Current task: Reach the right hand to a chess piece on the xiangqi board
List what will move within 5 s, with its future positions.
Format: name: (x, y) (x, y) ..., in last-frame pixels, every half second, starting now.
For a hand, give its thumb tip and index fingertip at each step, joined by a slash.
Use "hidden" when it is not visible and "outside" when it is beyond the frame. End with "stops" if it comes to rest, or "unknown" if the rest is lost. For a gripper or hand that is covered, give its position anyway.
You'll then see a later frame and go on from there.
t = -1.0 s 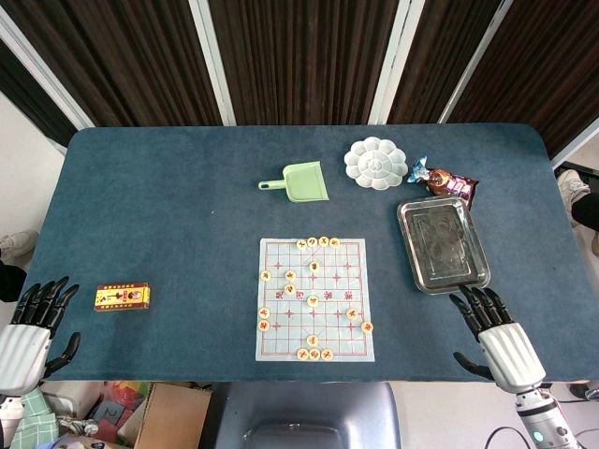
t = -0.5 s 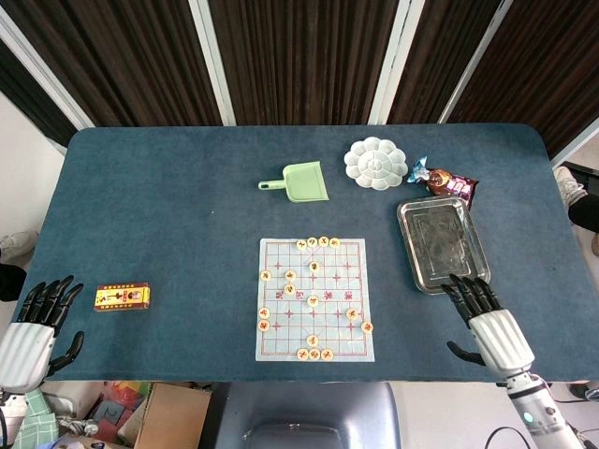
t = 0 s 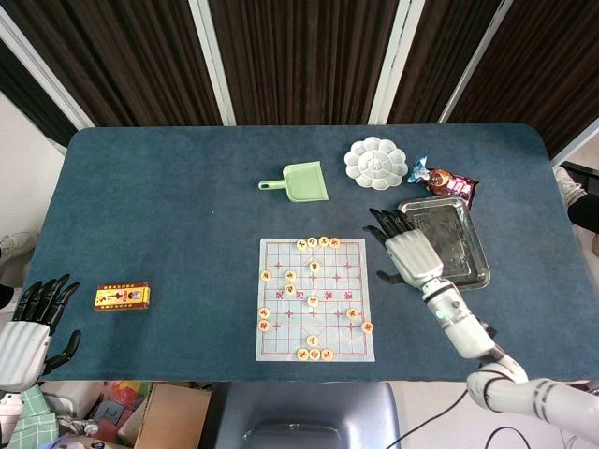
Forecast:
round wooden xiangqi piece: (334, 242) (334, 242) (334, 242) (334, 242) (334, 242) (334, 246) (335, 261) hidden (337, 286) stops
right robot hand: (378, 272)/(364, 228) (348, 252)/(342, 227) (335, 249)/(331, 231) (336, 250)/(333, 235) (334, 249)/(331, 237) (333, 254)/(331, 241) (335, 278)/(330, 265) (337, 292)/(331, 279) (338, 293)/(331, 279) (339, 293)/(331, 280) (353, 292)/(337, 262)

